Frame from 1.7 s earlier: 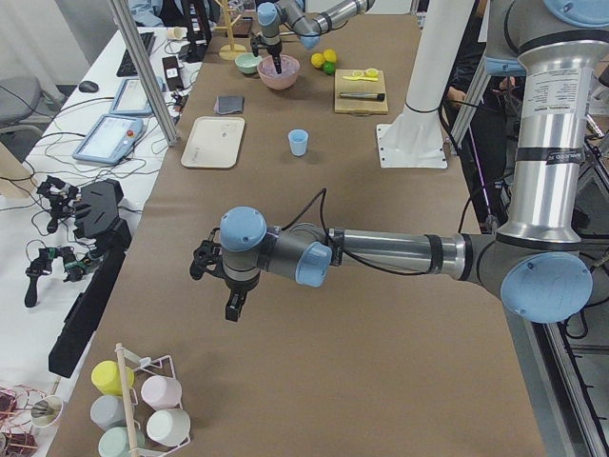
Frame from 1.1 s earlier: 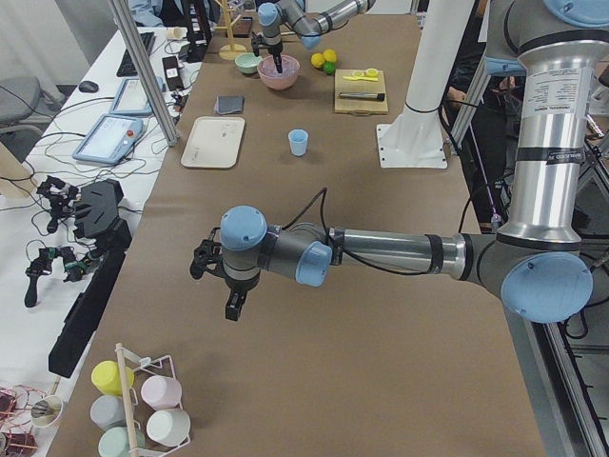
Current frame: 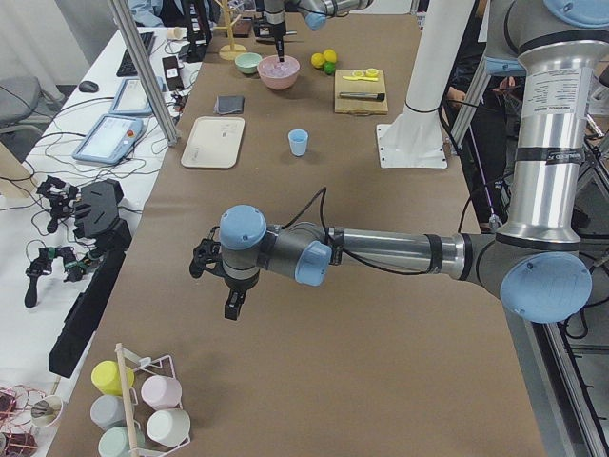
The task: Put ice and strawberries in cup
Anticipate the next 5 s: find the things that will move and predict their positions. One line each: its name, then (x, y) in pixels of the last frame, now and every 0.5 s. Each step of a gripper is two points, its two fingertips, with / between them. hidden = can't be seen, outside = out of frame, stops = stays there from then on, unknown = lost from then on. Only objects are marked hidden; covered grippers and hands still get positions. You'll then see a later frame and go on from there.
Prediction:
clear ice cube: (282, 61) (293, 88) (298, 107) (299, 120) (299, 126) (300, 130) hidden hidden hidden hidden hidden
left gripper: (230, 319)/(232, 314) (231, 322)/(233, 318) (231, 329)/(232, 324) (229, 337)/(231, 333) (229, 339)/(231, 334) (228, 331)/(230, 327) (228, 303)/(230, 299) (234, 276)/(237, 273) (255, 253)/(257, 249) (264, 246)/(266, 241) (267, 248)/(269, 242)
right gripper: (282, 62)/(282, 60) (293, 89)/(293, 87) (298, 108)/(298, 106) (299, 121)/(299, 119) (299, 127)/(299, 125) (299, 126)/(299, 124) (297, 107)/(297, 105) (293, 90)/(293, 87) (286, 75)/(286, 73) (284, 70)/(284, 68) (284, 70)/(284, 68)

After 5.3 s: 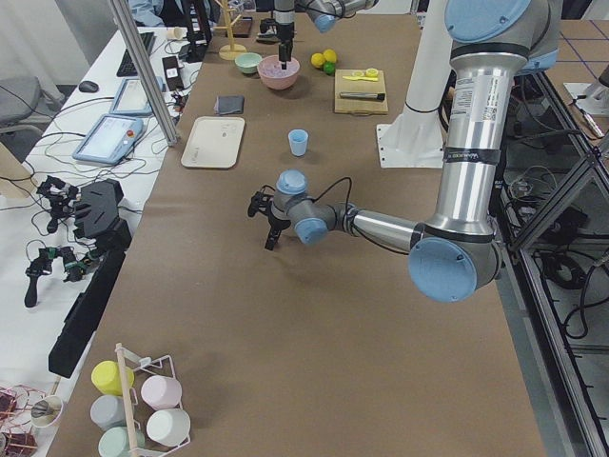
left gripper: (268, 249)/(271, 242) (268, 247)/(271, 242) (262, 237)/(264, 233) (252, 206)/(255, 203) (276, 158)/(279, 156) (293, 124)/(296, 123) (292, 129)/(296, 129) (281, 136)/(284, 135) (269, 142)/(271, 141) (249, 167)/(251, 165) (214, 223)/(217, 220)
right gripper: (284, 70)/(284, 68) (283, 70)/(283, 68) (283, 70)/(283, 69) (283, 70)/(283, 69) (283, 70)/(283, 69) (283, 70)/(283, 69) (282, 69)/(282, 67) (281, 61)/(281, 60) (280, 54)/(280, 52) (280, 49)/(280, 47) outside

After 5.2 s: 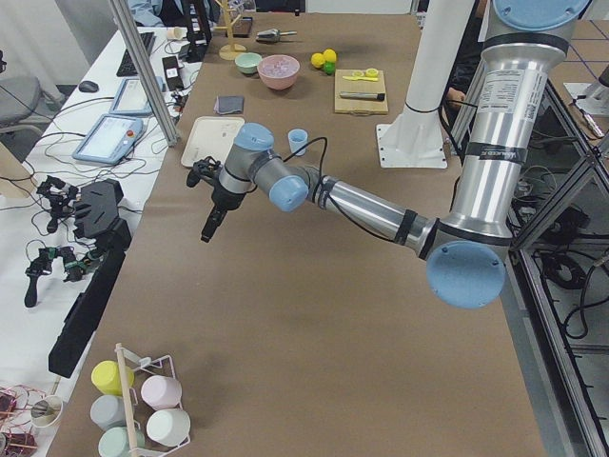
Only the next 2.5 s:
left gripper: (204, 241)/(207, 237) (224, 300)/(226, 295) (240, 340)/(242, 335) stops

